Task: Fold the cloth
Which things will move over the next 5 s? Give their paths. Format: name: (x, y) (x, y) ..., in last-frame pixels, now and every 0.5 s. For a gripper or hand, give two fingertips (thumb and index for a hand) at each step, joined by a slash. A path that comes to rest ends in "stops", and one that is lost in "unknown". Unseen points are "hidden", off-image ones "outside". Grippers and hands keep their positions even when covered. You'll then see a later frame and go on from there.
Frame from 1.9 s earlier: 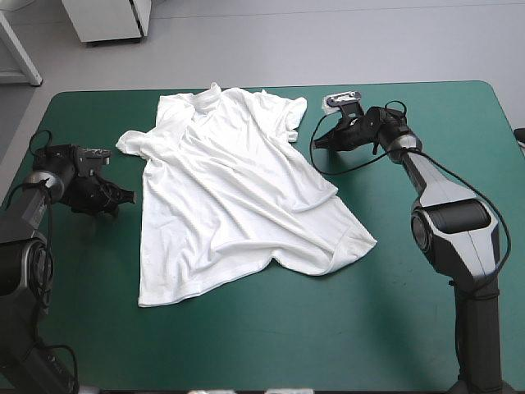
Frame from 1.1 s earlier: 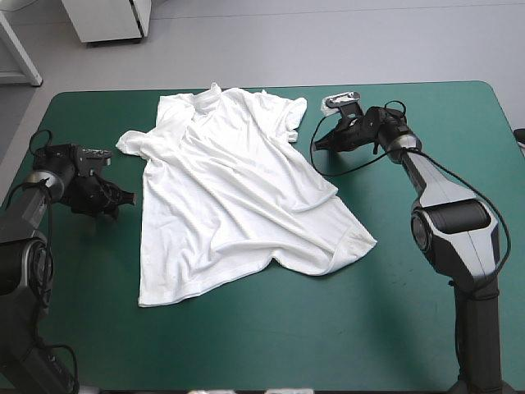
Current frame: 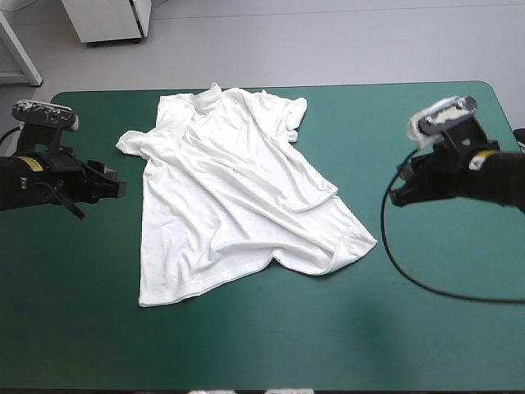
white T-shirt: (234, 191) (234, 191) (234, 191) (234, 191) (234, 191) (234, 191) (234, 190) (235, 181) (236, 172) (236, 166) (237, 173)
left gripper: (109, 190)/(115, 173) (122, 238)/(130, 218) (135, 279)/(144, 258) (147, 296)/(154, 279) (152, 299)/(157, 286) (151, 299)/(155, 292) (150, 295)/(153, 292) (147, 262)/(149, 258) (143, 228)/(145, 225) (140, 202)/(142, 198) outside
right gripper: (411, 190)/(401, 169) (402, 233)/(391, 210) (392, 248)/(380, 224) (388, 237)/(375, 211) (385, 238)/(373, 217) (376, 241)/(368, 229) (369, 240)/(364, 235) (366, 211)/(362, 206) (364, 182)/(361, 177) (371, 147)/(368, 143) (416, 91)/(413, 87)

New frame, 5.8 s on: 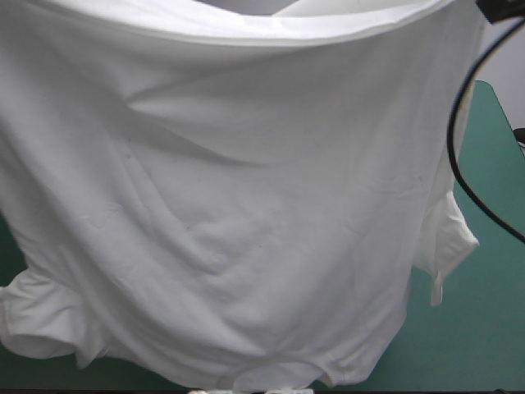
white T-shirt: (238, 185) (259, 104) (275, 41) (276, 56) (278, 91) (281, 136) (285, 192) (289, 223) (289, 229) stops
left gripper: outside outside outside (153, 18)/(153, 13) (157, 69)/(159, 65) (160, 162)/(162, 158) (146, 286)/(148, 282) (136, 339)/(140, 332) (137, 323)/(145, 305) (144, 250)/(151, 232) (168, 209)/(173, 195)
right gripper: (484, 7)/(481, 2) outside outside (401, 16)/(399, 12) (399, 75)/(398, 70) (402, 170)/(400, 166) (421, 272)/(420, 268) (430, 330)/(427, 322) (439, 323)/(432, 302) (445, 279)/(436, 253) (426, 217)/(418, 198)

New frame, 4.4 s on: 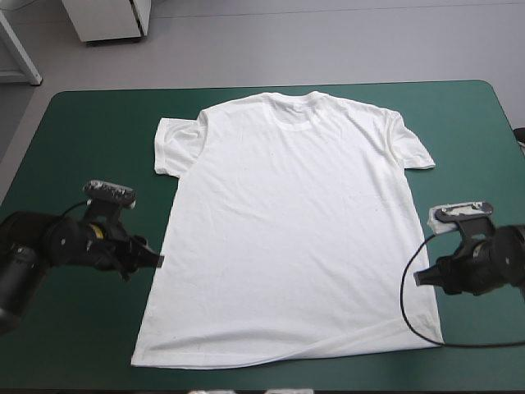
white T-shirt: (289, 231) (289, 231) (289, 231) (289, 231) (289, 231) (289, 231) (288, 228) (277, 209) (262, 171) (267, 120) (271, 76)
left gripper: (139, 261)/(147, 242) (166, 210)/(171, 196) (182, 202)/(186, 191) (176, 204)/(180, 195) (176, 203)/(179, 198) (177, 202)/(179, 199) (173, 190)/(175, 187) (142, 144)/(144, 140) (104, 95)/(106, 90) (112, 57)/(114, 52) (121, 28)/(123, 23)
right gripper: (449, 292)/(440, 265) (427, 221)/(420, 201) (415, 191)/(409, 176) (409, 196)/(403, 183) (408, 200)/(403, 190) (401, 194)/(398, 190) (397, 183)/(396, 179) (407, 144)/(405, 140) (420, 99)/(419, 95) (412, 52)/(411, 48) (403, 13)/(402, 8)

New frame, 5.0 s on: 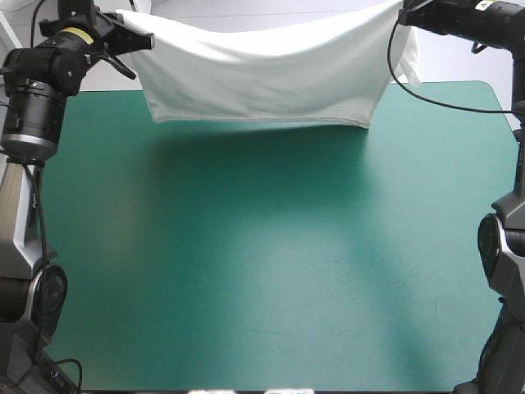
white T-shirt: (271, 72) (273, 139) (272, 158) (276, 180) (276, 208) (277, 217) stops
left gripper: (120, 21)/(121, 16) (147, 136)/(149, 132) (147, 192)/(148, 189) (150, 241)/(152, 238) (142, 274)/(144, 271) (136, 297)/(142, 287) (132, 274)/(140, 255) (139, 235)/(147, 217) (141, 224)/(148, 206) (140, 226)/(148, 208) (140, 228)/(147, 210)
right gripper: (404, 8)/(403, 3) (385, 96)/(384, 92) (392, 173)/(390, 169) (399, 228)/(397, 225) (398, 275)/(396, 271) (406, 280)/(402, 272) (416, 260)/(409, 242) (416, 213)/(410, 198) (409, 210)/(405, 201) (398, 206)/(395, 203) (379, 197)/(376, 194)
human hand: outside outside outside outside outside (512, 7)/(518, 29) (510, 10)/(519, 31) outside outside (474, 26)/(488, 47) (472, 24)/(485, 44)

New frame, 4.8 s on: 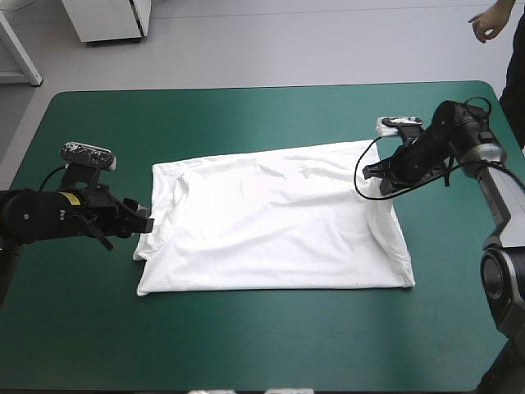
white T-shirt: (275, 220) (274, 220) (273, 220) (273, 220) (273, 220) (273, 220) (273, 220) (273, 220) (272, 220) (270, 216) (266, 212)
left gripper: (140, 227)/(148, 209) (140, 229)/(147, 212) (123, 238)/(131, 219) (111, 260)/(121, 239) (135, 286)/(145, 264) (146, 293)/(155, 275) (153, 294)/(160, 281) (155, 293)/(158, 289) (155, 293)/(157, 290) (146, 283)/(148, 279) (133, 272)/(135, 268)
right gripper: (386, 195)/(383, 191) (366, 203)/(363, 199) (366, 200)/(361, 192) (397, 210)/(389, 193) (434, 255)/(422, 228) (428, 251)/(416, 225) (414, 250)/(404, 229) (403, 274)/(395, 258) (394, 282)/(389, 275) (394, 266)/(391, 261) (395, 248)/(393, 245)
human hand: (469, 21)/(483, 42) (478, 30)/(490, 48) (492, 37)/(503, 54) (506, 39)/(514, 57) outside outside outside outside outside outside outside

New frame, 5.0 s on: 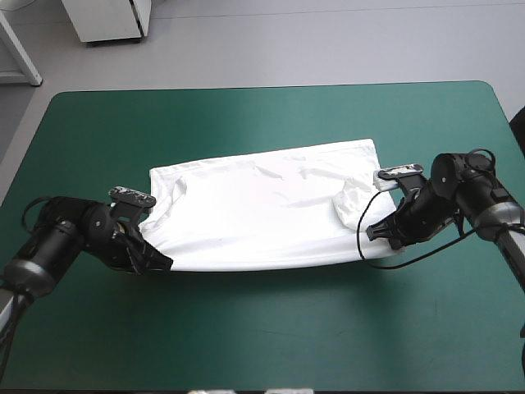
left gripper: (132, 272)/(135, 268) (134, 233)/(136, 229) (139, 202)/(141, 198) (155, 196)/(157, 193) (172, 188)/(176, 181) (189, 179)/(197, 164) (221, 194)/(228, 182) (244, 209)/(250, 203) (248, 213)/(253, 210) stops
right gripper: (395, 248)/(393, 245) (383, 202)/(381, 199) (370, 168)/(368, 164) (360, 174)/(358, 170) (388, 168)/(384, 156) (438, 155)/(432, 132) (426, 164)/(423, 140) (401, 176)/(399, 155) (375, 190)/(374, 172) (359, 194)/(360, 179) (355, 194)/(356, 187)

